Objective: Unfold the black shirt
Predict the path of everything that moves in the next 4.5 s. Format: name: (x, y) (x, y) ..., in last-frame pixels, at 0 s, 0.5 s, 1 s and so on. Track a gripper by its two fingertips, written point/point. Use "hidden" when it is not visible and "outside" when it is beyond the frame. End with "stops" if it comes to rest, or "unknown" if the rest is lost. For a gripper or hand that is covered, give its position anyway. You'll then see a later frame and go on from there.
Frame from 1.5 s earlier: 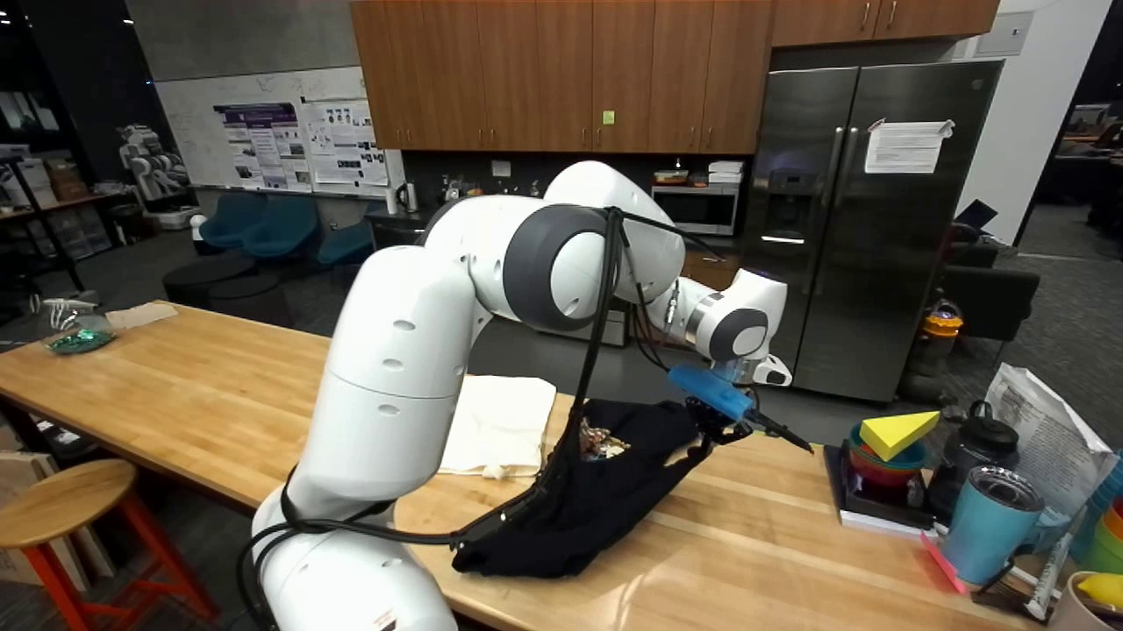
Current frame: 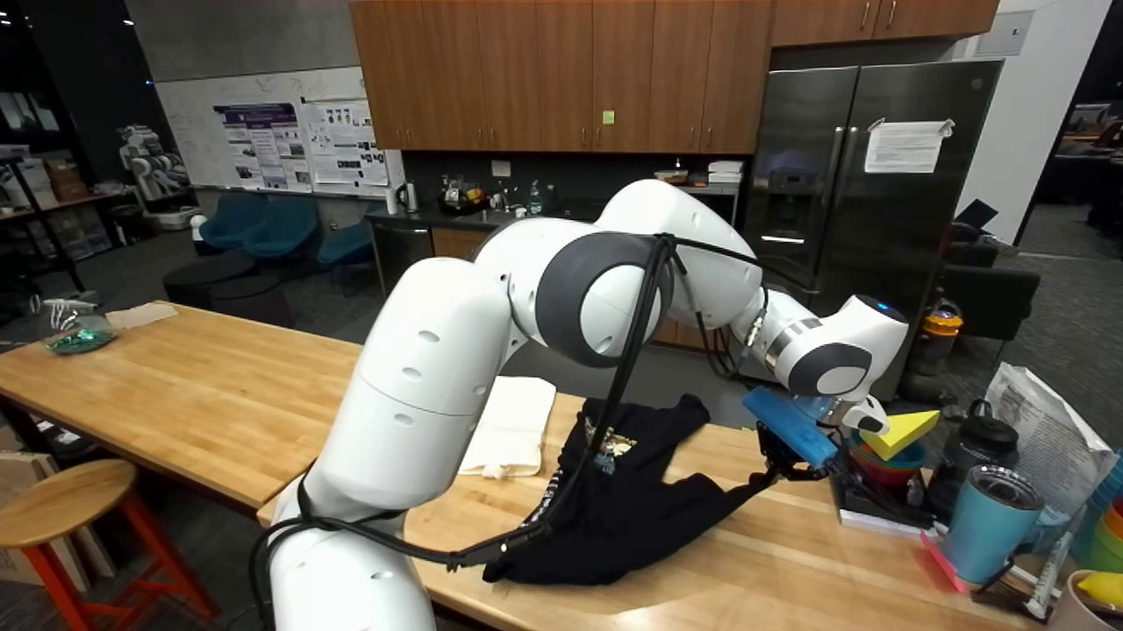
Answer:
gripper: (769, 482)/(768, 481) (770, 480)/(769, 479) (770, 480)/(769, 479) (779, 480)/(762, 462) (783, 452)/(744, 419) (714, 396)/(671, 377) (661, 369)/(619, 358) (621, 355)/(579, 350) (587, 352)/(546, 351) (567, 352)/(525, 353)

